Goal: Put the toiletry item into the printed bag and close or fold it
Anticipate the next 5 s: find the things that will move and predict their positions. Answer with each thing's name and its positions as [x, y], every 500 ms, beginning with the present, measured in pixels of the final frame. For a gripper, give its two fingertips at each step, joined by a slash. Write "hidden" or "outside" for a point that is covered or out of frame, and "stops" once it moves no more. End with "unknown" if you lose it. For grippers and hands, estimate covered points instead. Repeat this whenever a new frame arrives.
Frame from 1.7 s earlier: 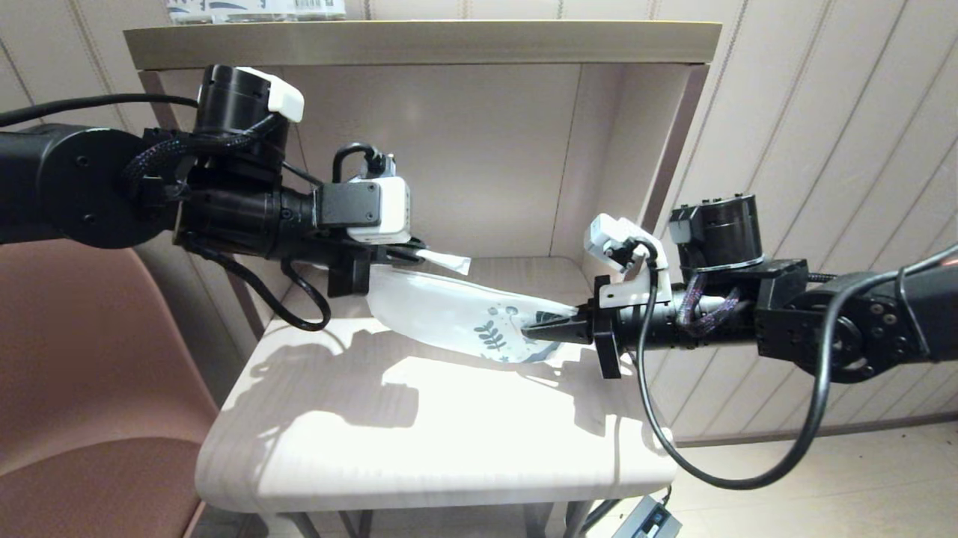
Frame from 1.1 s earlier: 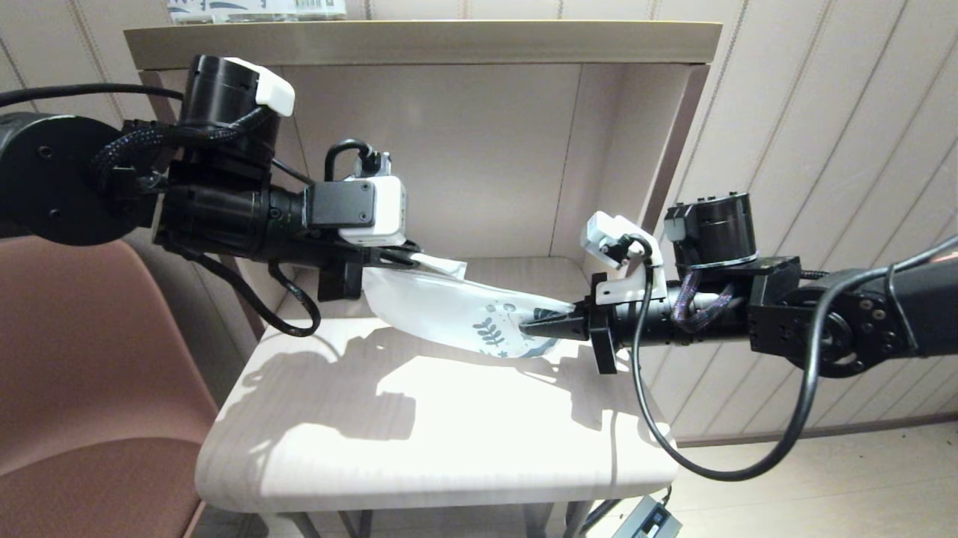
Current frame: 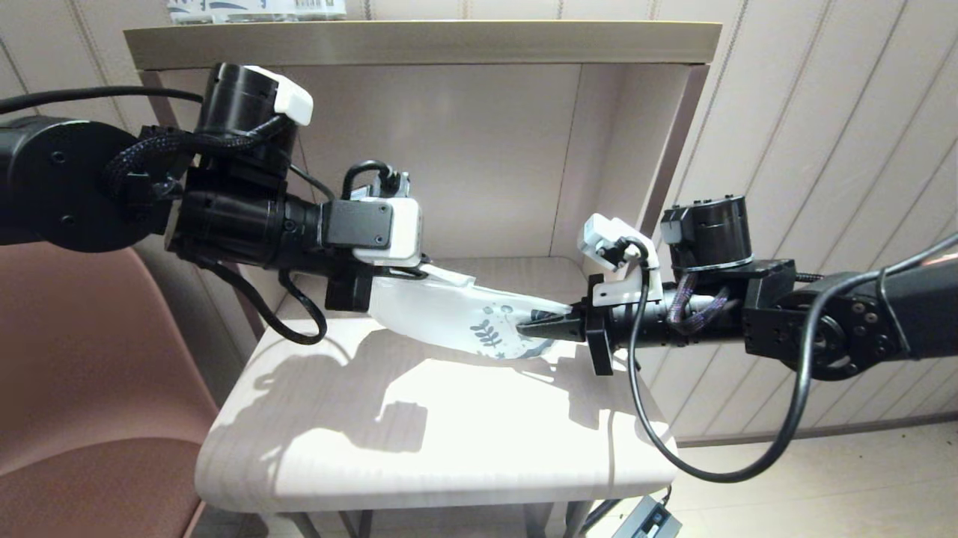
white leaf-printed zipper bag: [463, 314] [461, 315] [459, 314] [457, 316] [455, 321] [454, 322] [454, 313] [457, 309] [457, 299] [461, 285] [457, 275]
robot's left gripper: [428, 262]/[428, 267] [429, 271]/[429, 275] [435, 283]/[434, 287] [436, 279]/[434, 289] [442, 250]/[433, 310] [397, 213]/[400, 298] [337, 206]/[367, 292] [300, 274]/[326, 332] [327, 273]/[328, 275] [301, 259]/[301, 261] [298, 244]/[298, 260]
robot's right gripper: [519, 332]/[520, 330] [519, 333]/[519, 331] [517, 332]/[518, 330] [516, 333]/[517, 331] [516, 332]/[517, 330] [517, 329]/[518, 327] [520, 322]/[521, 320] [532, 317]/[533, 315] [535, 314]/[536, 312] [545, 296]/[546, 295] [544, 286]/[545, 284]

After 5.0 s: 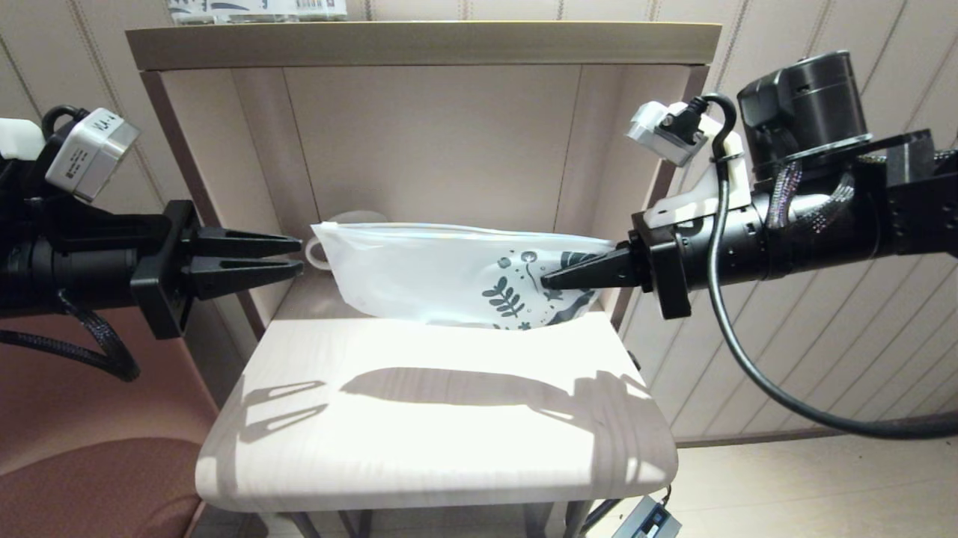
white leaf-printed zipper bag: [457, 275] [438, 281] [420, 287] [410, 291] [411, 290] [414, 292] [416, 293] [417, 294] [423, 297] [429, 311] [427, 320]
robot's left gripper: [298, 244]/[298, 260] [308, 241]/[306, 294] [335, 242]/[329, 313] [361, 244]/[358, 323] [366, 249]/[363, 329] [369, 246]/[368, 323] [370, 246]/[369, 323] [371, 259]/[370, 299] [375, 282]/[375, 284] [375, 299]/[375, 301] [373, 305]/[373, 306]
robot's right gripper: [544, 286]/[545, 284] [533, 288]/[533, 287] [505, 298]/[506, 296] [490, 298]/[491, 297] [492, 300]/[492, 299] [497, 303]/[497, 301] [499, 306]/[499, 304] [499, 305]/[500, 304] [499, 309]/[499, 308] [510, 311]/[511, 309] [514, 327]/[521, 305]

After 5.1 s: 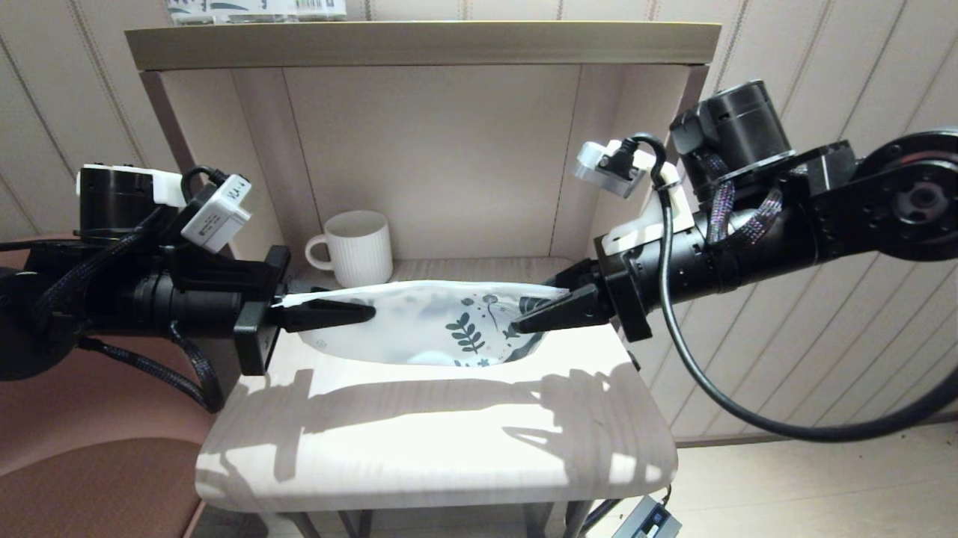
white leaf-printed zipper bag: [427, 321] [425, 323] [424, 324] [450, 355] [477, 387] [490, 369] [491, 365] stops
robot's left gripper: [373, 305]/[373, 306] [373, 307]/[373, 309] [372, 308]/[371, 310] [390, 333]/[389, 334] [437, 360]/[437, 362] [446, 341]/[446, 342] stops
robot's right gripper: [514, 329]/[522, 303] [520, 327]/[533, 284] [520, 298]/[540, 242] [441, 340]/[471, 254] [392, 379]/[425, 279] [366, 402]/[404, 293] [356, 397]/[396, 291] [355, 394]/[394, 293] [359, 394]/[398, 296] [354, 394]/[393, 297] [351, 391]/[391, 295]

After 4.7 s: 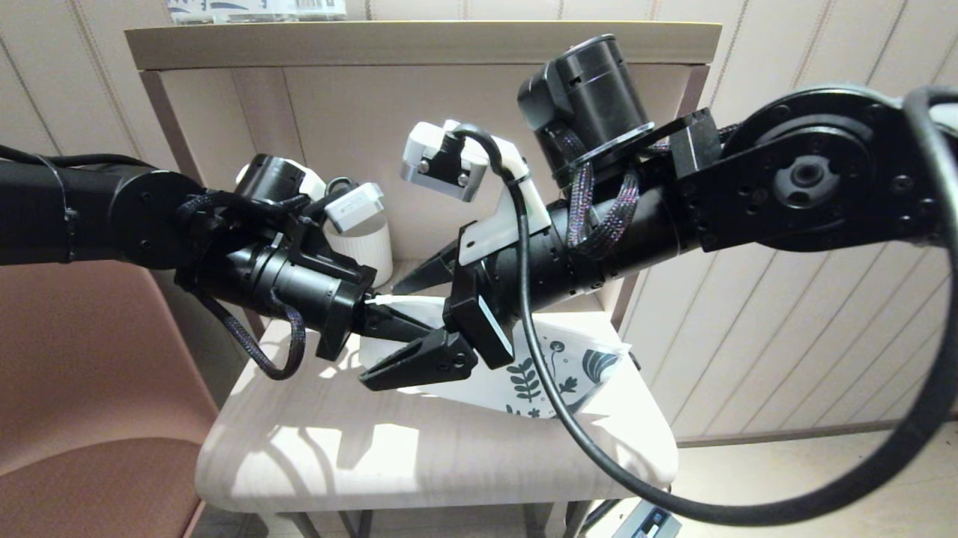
robot's right gripper: [354, 392]/[393, 296] [347, 389]/[388, 294] [346, 381]/[385, 292] [367, 335]/[372, 323] [368, 326]/[369, 323] [371, 320]/[372, 317] [367, 308]/[368, 306] [365, 306]/[366, 303] [367, 305]/[368, 302] [356, 324]/[377, 284] [344, 344]/[380, 277]

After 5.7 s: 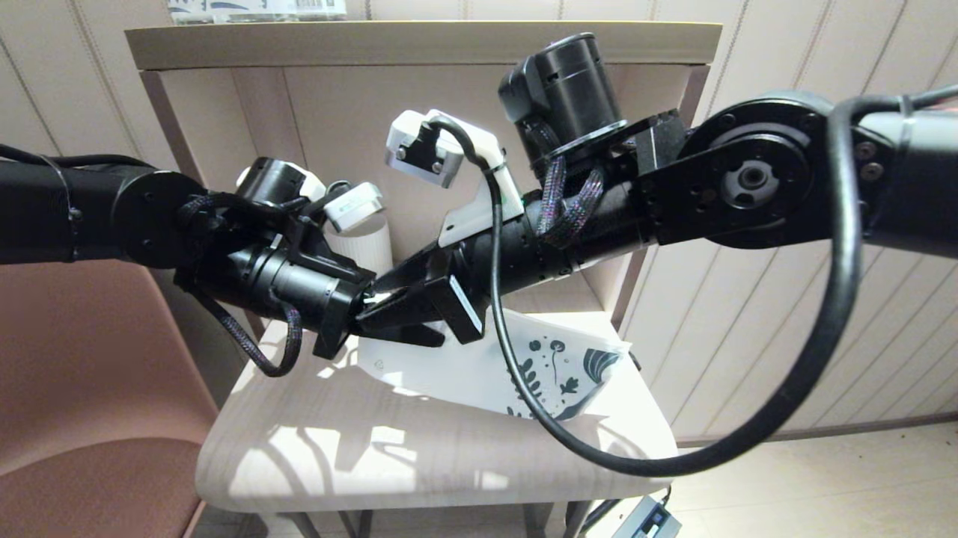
robot's right gripper: [355, 325]/[373, 293] [364, 311]/[366, 308] [391, 301]/[392, 299] [389, 295]/[391, 293] [378, 307]/[397, 274] [388, 287]/[389, 284] [380, 304]/[388, 290] [366, 334]/[395, 278] [354, 341]/[393, 271] [353, 348]/[395, 272] [374, 312]/[381, 299]

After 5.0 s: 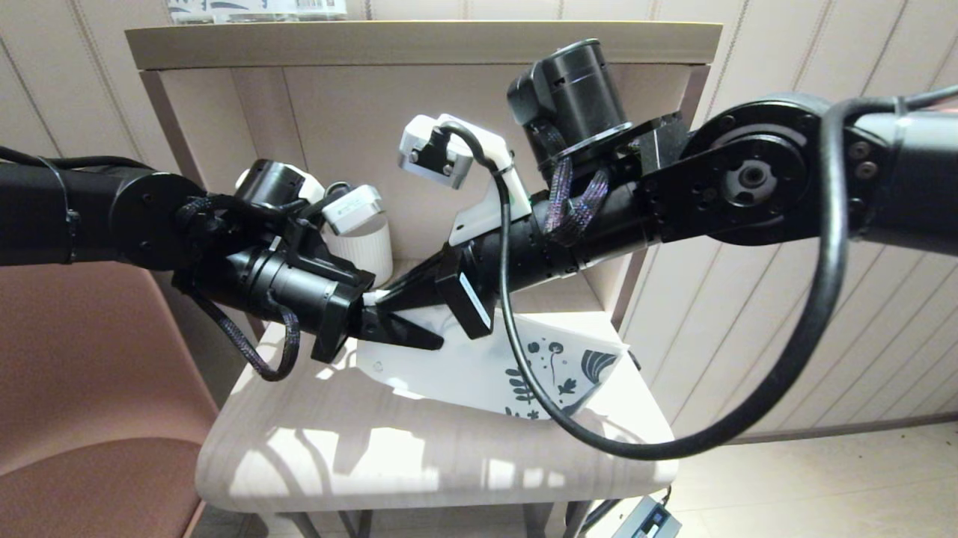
white leaf-printed zipper bag: [486, 359] [486, 359] [485, 364] [484, 366] [480, 358] [476, 352] [473, 346] stops
robot's right gripper: [374, 312]/[381, 299] [376, 305]/[379, 301] [410, 303]/[412, 299] [441, 310]/[443, 306] [474, 315]/[475, 311] [523, 324]/[524, 320] [583, 337]/[584, 333] [613, 344]/[614, 340] [612, 337]/[613, 334] [600, 335]/[600, 332] [593, 351]/[601, 317]

